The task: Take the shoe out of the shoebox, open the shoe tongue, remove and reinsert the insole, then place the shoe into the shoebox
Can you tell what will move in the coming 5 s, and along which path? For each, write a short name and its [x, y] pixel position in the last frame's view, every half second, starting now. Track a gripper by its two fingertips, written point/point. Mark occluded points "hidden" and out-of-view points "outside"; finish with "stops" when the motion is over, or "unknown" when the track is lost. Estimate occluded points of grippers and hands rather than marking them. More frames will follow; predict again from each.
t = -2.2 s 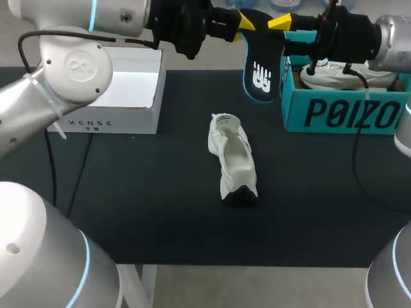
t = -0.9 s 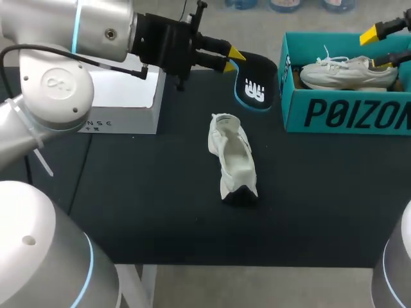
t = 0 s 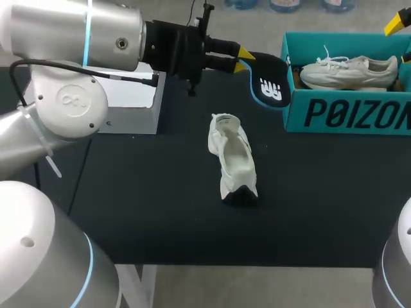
black insole with blue edge: [268, 80] [268, 85] [257, 89] [246, 102] [239, 145] [239, 151] [240, 160] [240, 165] [238, 169] [237, 167] [236, 162]
left gripper: [256, 58]/[250, 69] [256, 64]/[250, 74] [249, 72]/[242, 79] [243, 88]/[234, 94] [236, 130]/[229, 136] [236, 138]/[228, 144] [237, 148]/[231, 155] [236, 155]/[230, 161] [232, 158]/[227, 164] [231, 156]/[225, 161] [236, 150]/[229, 158]

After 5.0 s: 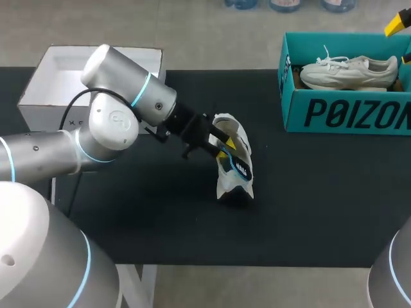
black insole with blue edge: [236, 162] [236, 161] [234, 158] [235, 158] [236, 158] [236, 157] [235, 154] stops
left gripper: [236, 150]/[229, 158] [236, 157]/[231, 162] [231, 155]/[227, 160] [236, 148]/[229, 158] [234, 158]/[230, 164] [238, 152]/[228, 164] [235, 157]/[229, 166] [232, 159]/[228, 164] [232, 159]/[228, 163] [232, 161]/[229, 166] [238, 161]/[234, 167]

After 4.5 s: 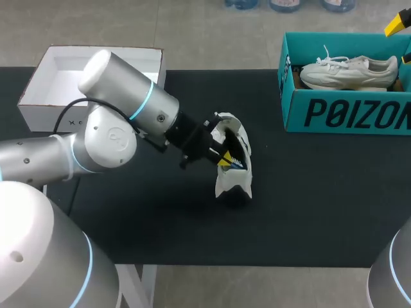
left gripper: [232, 161]/[229, 166] [238, 161]/[234, 167] [241, 157]/[233, 167] [240, 158]/[232, 167] [238, 165]/[234, 168] [237, 173]/[233, 173] [238, 180]/[234, 180] [237, 166]/[234, 166] [232, 158]/[230, 158] [237, 154]/[221, 157] [244, 151]/[213, 156]

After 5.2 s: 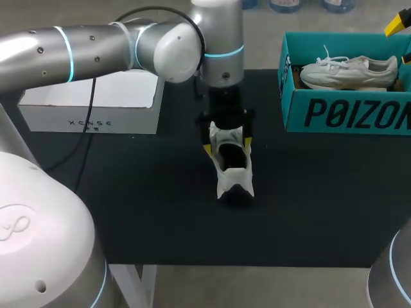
left gripper: [247, 150]/[211, 155] [242, 132]/[215, 137] [232, 137]/[225, 138] [234, 147]/[231, 147] [235, 148]/[231, 148] [235, 146]/[231, 147] [233, 141]/[230, 143] [231, 141]/[228, 144] [234, 147]/[232, 151] [237, 156]/[238, 164] [237, 164]/[237, 182]

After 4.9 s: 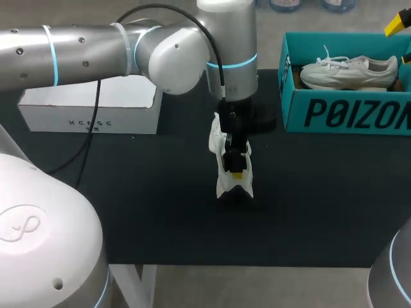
black insole with blue edge: [234, 159] [234, 159] [234, 160] [231, 148] [229, 136] [224, 126] [203, 122] [170, 112] [154, 106] [136, 101] [94, 87]
white sneaker with black logo: [232, 158] [232, 158] [232, 159] [231, 147] [230, 134] [226, 123] [207, 120] [175, 109] [158, 103] [139, 99] [96, 85]
left gripper: [237, 162]/[238, 179] [236, 173]/[237, 194] [236, 187]/[237, 199] [228, 176]/[227, 186] [219, 164]/[216, 173] [207, 154]/[202, 161] [174, 146]/[168, 151] [122, 123]/[114, 126] [99, 114]/[91, 116] [79, 107]/[71, 109] [37, 86]/[29, 87]

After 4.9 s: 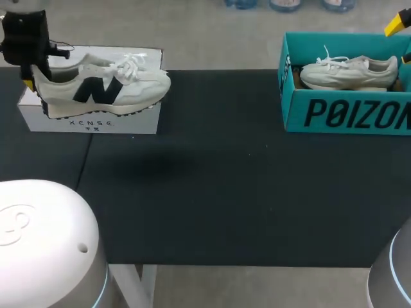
black insole with blue edge: [98, 90] [79, 75] [73, 65] [71, 65] [69, 69] [76, 74] [81, 83] [86, 90] [88, 96] [89, 102] [89, 104]
white sneaker with black logo: [100, 88] [82, 72] [75, 62] [74, 62] [71, 66] [79, 71] [83, 80] [88, 87] [90, 93] [91, 99] [91, 101]
left gripper: [40, 90]/[33, 91] [23, 69]/[15, 70] [18, 58]/[10, 59] [18, 57]/[10, 58] [16, 57]/[9, 58] [27, 64]/[19, 65] [33, 73]/[26, 73] [40, 83]/[32, 83] [42, 90]/[35, 90] [47, 94]/[34, 92] [54, 90]/[29, 85]

